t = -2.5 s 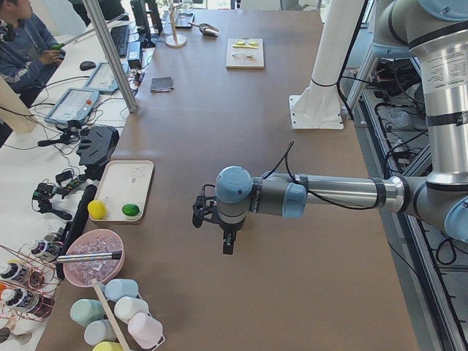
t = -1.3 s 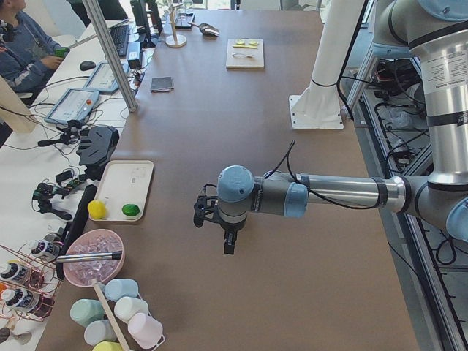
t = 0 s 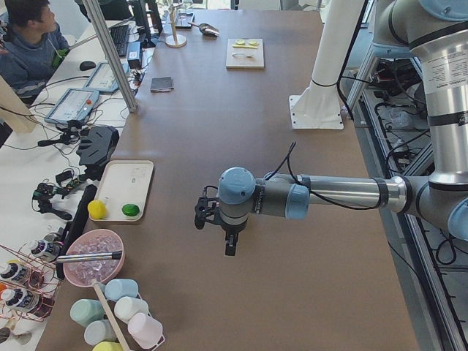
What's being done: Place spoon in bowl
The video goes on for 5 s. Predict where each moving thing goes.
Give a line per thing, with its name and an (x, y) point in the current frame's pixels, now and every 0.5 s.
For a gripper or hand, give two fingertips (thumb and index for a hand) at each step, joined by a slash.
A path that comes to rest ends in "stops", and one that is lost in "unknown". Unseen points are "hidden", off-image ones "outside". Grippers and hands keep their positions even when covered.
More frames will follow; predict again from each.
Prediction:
light green bowl: hidden hidden hidden hidden hidden hidden hidden hidden (229, 195) (223, 170) (219, 147)
robot's left gripper: (230, 250)/(233, 223) (230, 250)/(233, 224) (230, 249)/(233, 223) (230, 249)/(233, 223) (226, 243)/(230, 217) (223, 236)/(228, 211) (222, 225)/(226, 203) (220, 220)/(226, 201) (226, 217)/(229, 207) (226, 207)/(227, 206) (219, 152)/(219, 151)
robot's right gripper: (238, 14)/(237, 9) (238, 14)/(236, 9) (238, 15)/(237, 10) (238, 15)/(237, 10) (235, 16)/(233, 11) (232, 22)/(231, 18) (232, 25)/(231, 21) (234, 28)/(232, 25) (234, 30)/(232, 26) (233, 31)/(231, 27) (230, 35)/(230, 31)

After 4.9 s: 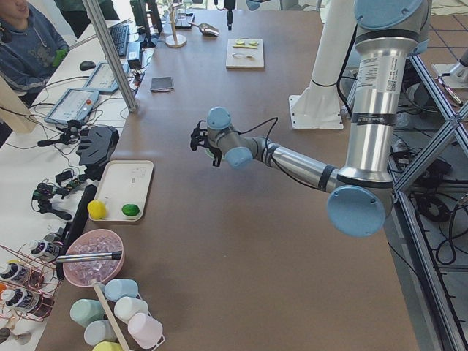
light green bowl: (218, 150) (225, 130) (232, 111) (236, 101) stops
white spoon: (244, 55) (244, 55) (244, 55) (244, 55) (244, 55) (244, 55) (244, 55) (242, 55) (235, 56) (229, 61) hidden
person's hand: outside outside outside (20, 10)/(23, 4) (19, 11)/(22, 4) (19, 12)/(21, 4) (21, 12)/(24, 5) (24, 14)/(27, 7) (22, 15)/(26, 9) (45, 34)/(50, 36) (63, 52)/(69, 57)
robot's left gripper: (219, 161)/(219, 161) (229, 118)/(229, 118) (235, 111)/(235, 111) (236, 110)/(236, 110) (237, 112)/(237, 112) (236, 114)/(236, 114) (236, 115)/(236, 114) (235, 112)/(235, 101) (231, 114)/(232, 99) (221, 134)/(224, 119) (209, 153)/(214, 137)
robot's right gripper: (231, 34)/(230, 30) (231, 42)/(232, 38) (235, 50)/(236, 45) (237, 54)/(239, 49) (239, 57)/(240, 52) (240, 59)/(241, 55) (240, 59)/(241, 57) (240, 58)/(241, 57) (236, 58)/(236, 57) (226, 70)/(226, 69) (222, 86)/(223, 85)

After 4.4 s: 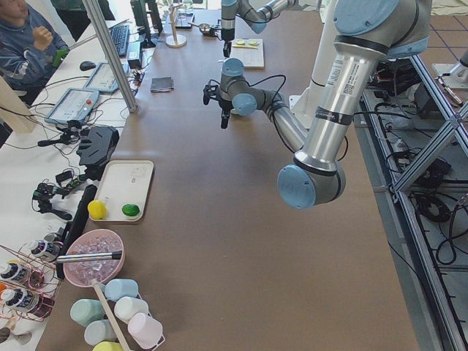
white spoon: (229, 61) hidden hidden hidden (226, 84) (229, 93) (232, 102) stops
person's hand: (39, 29)/(45, 30) (58, 47)/(64, 51) (65, 55)/(71, 59) (65, 54)/(70, 59) (57, 48)/(62, 50) (32, 31)/(37, 25) (13, 18)/(19, 7) (41, 57)/(54, 65) (46, 58)/(57, 65) (50, 58)/(59, 63) (54, 58)/(61, 61)
robot's left gripper: (224, 128)/(226, 113) (211, 150)/(216, 134) (207, 157)/(213, 140) (206, 157)/(212, 140) (201, 164)/(208, 147) (185, 192)/(198, 174) (193, 230)/(205, 207) (208, 245)/(219, 221) (209, 248)/(220, 224) (207, 247)/(218, 223) (208, 247)/(216, 222)
robot's right gripper: (227, 65)/(228, 64) (223, 81)/(224, 80) (222, 94)/(223, 93) (223, 96)/(226, 93) (216, 74)/(220, 68) (214, 45)/(216, 39) (225, 24)/(224, 18) (231, 16)/(230, 10) (232, 15)/(231, 8) stops

